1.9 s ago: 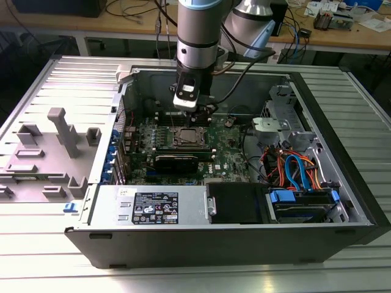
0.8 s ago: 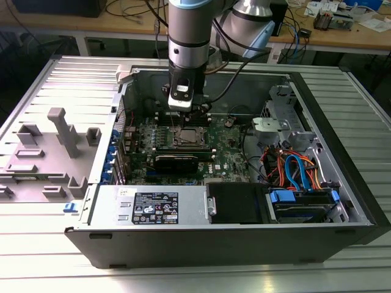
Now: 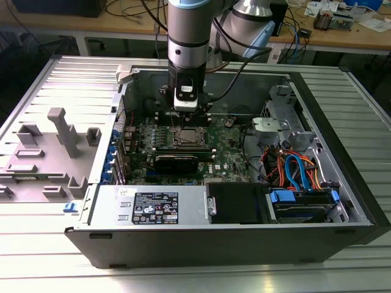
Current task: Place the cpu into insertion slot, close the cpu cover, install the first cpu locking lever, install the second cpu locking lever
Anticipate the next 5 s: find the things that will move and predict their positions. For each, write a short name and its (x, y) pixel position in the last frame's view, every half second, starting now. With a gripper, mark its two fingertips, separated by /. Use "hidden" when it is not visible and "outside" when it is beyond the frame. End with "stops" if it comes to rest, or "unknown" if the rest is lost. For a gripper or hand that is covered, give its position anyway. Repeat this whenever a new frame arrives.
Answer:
gripper: (184, 125)/(184, 125) (184, 125)/(183, 125) (183, 125)/(183, 125) (183, 125)/(183, 125) (183, 125)/(183, 125) (183, 124)/(183, 124) (184, 123)/(184, 123) (185, 123)/(185, 123) (184, 123)/(184, 123) (179, 123)/(179, 123) (176, 122)/(176, 122)

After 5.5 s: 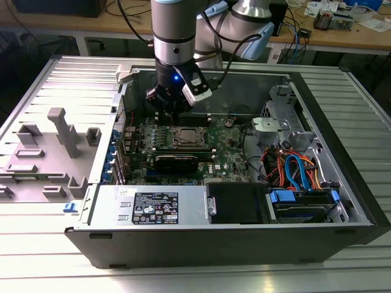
metal cpu locking lever: (172, 120) (172, 120) (172, 120) (172, 120) (172, 120) (172, 120) (172, 120) (172, 120) (172, 120) (177, 120) (181, 121)
gripper: (175, 122)/(175, 122) (175, 122)/(175, 122) (174, 122)/(174, 122) (166, 122)/(166, 122) (164, 119)/(164, 119) (164, 117)/(164, 117) (165, 114)/(164, 114) (165, 113)/(165, 113) (166, 111)/(166, 111) (170, 111)/(170, 111) (174, 112)/(174, 112)

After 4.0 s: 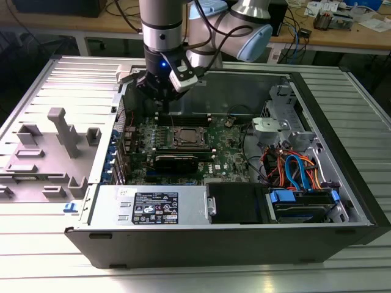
metal cpu locking lever: (172, 120) (177, 120) (181, 121) (185, 121) (185, 121) (185, 121) (185, 121) (186, 122) (187, 124) stops
gripper: (166, 111)/(166, 111) (170, 111)/(170, 111) (174, 112)/(174, 112) (178, 114)/(178, 114) (181, 115)/(181, 115) (182, 117)/(182, 117) (185, 120)/(185, 120) (188, 121)/(187, 121) (189, 123)/(189, 123) (191, 124)/(191, 124) (193, 125)/(193, 125)

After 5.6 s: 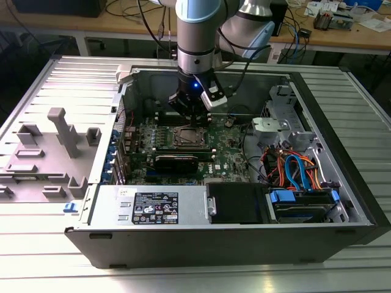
gripper: (193, 125)/(193, 125) (189, 125)/(188, 125) (185, 125)/(185, 125) (183, 123)/(183, 123) (183, 123)/(183, 123) (185, 123)/(185, 123) (189, 123)/(189, 123) (192, 124)/(192, 124) stops

